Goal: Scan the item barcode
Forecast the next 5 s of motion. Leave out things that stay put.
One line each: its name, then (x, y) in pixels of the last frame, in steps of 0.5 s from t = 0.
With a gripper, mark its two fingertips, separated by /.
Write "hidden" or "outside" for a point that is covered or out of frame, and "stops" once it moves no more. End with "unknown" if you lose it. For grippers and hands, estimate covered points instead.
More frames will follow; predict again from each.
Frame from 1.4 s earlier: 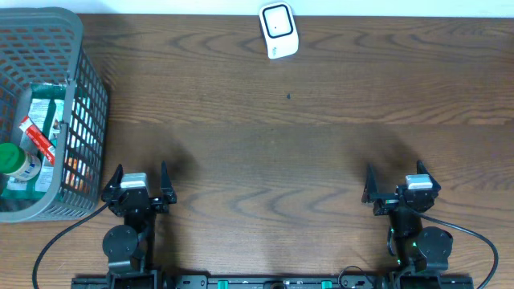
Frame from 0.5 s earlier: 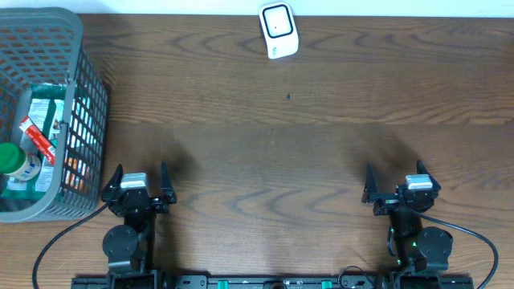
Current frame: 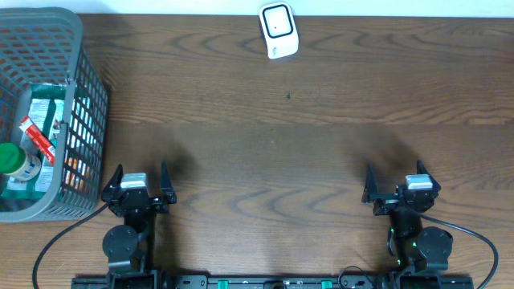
robot's left gripper: (124, 167)/(163, 164) (124, 167)/(163, 164) (124, 167)/(163, 164) (124, 167)/(163, 164) (124, 166)/(164, 164) (127, 168)/(164, 163) (128, 168)/(165, 163) (144, 161)/(180, 163) (132, 158)/(174, 162) (89, 79)/(145, 70) (6, 75)/(54, 40)

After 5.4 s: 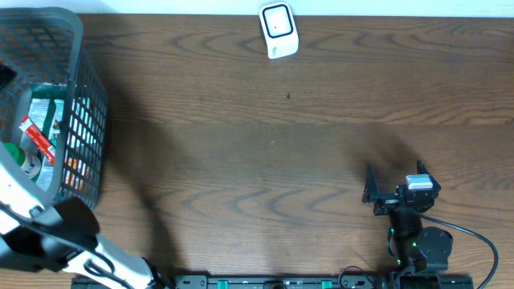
robot's left gripper: outside outside/(2, 127) outside/(12, 132) outside/(20, 125) outside/(28, 87) outside/(22, 88) outside/(22, 128) outside/(26, 140) outside/(27, 143) outside/(23, 142) outside/(26, 146)

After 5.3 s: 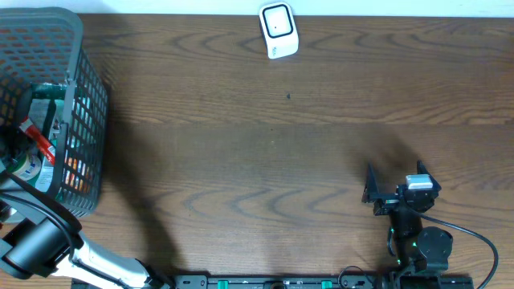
white jar with green lid: (18, 162) hidden hidden (123, 112) (223, 154) (247, 178) (259, 183) (267, 176) (269, 170) stops
robot's left gripper: outside/(22, 149) outside outside (115, 117)/(149, 106) (214, 144)/(244, 145) (233, 170)/(260, 172) (247, 180)/(273, 184) (254, 167)/(287, 172) (253, 165)/(289, 171) (251, 170)/(287, 176) (256, 173)/(290, 181)

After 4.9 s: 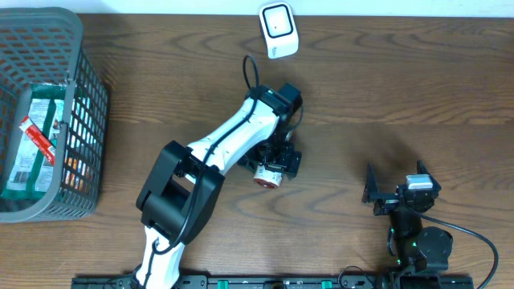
white jar with green lid: (271, 169) (273, 170) (280, 172) (281, 172) (280, 172) (280, 170) (280, 162) (284, 157) stops
robot's left gripper: (256, 173)/(291, 179) (260, 171)/(291, 181) (267, 173)/(303, 182) (267, 175)/(295, 182) (266, 172)/(293, 179) (264, 172)/(288, 178) (264, 161)/(289, 167) (273, 159)/(299, 161) stops

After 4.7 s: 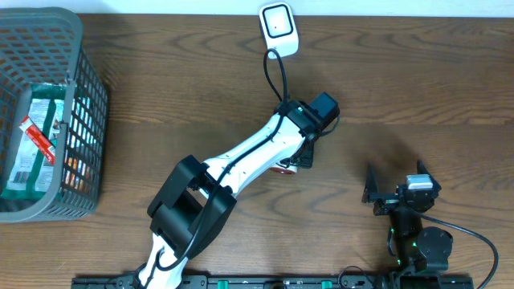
robot's left gripper: (272, 156)/(298, 160) (269, 157)/(294, 159) (266, 161)/(291, 164) (268, 162)/(293, 163) (277, 160)/(302, 160) (272, 161)/(308, 160) (268, 158)/(304, 160) (184, 72)/(229, 60) outside/(29, 85) (15, 168)/(53, 137) (27, 159)/(71, 142)

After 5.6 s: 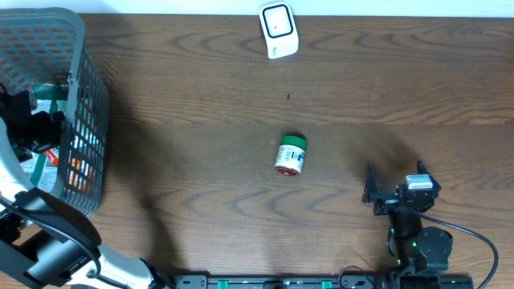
robot's left gripper: (33, 155)/(74, 138) (41, 165)/(80, 152) (43, 166)/(80, 151) (27, 155)/(68, 141) (27, 155)/(68, 141) (26, 153)/(67, 139) (35, 171)/(76, 163) (34, 180)/(72, 174) (38, 175)/(76, 171) (48, 167)/(85, 166) (60, 175)/(95, 174)

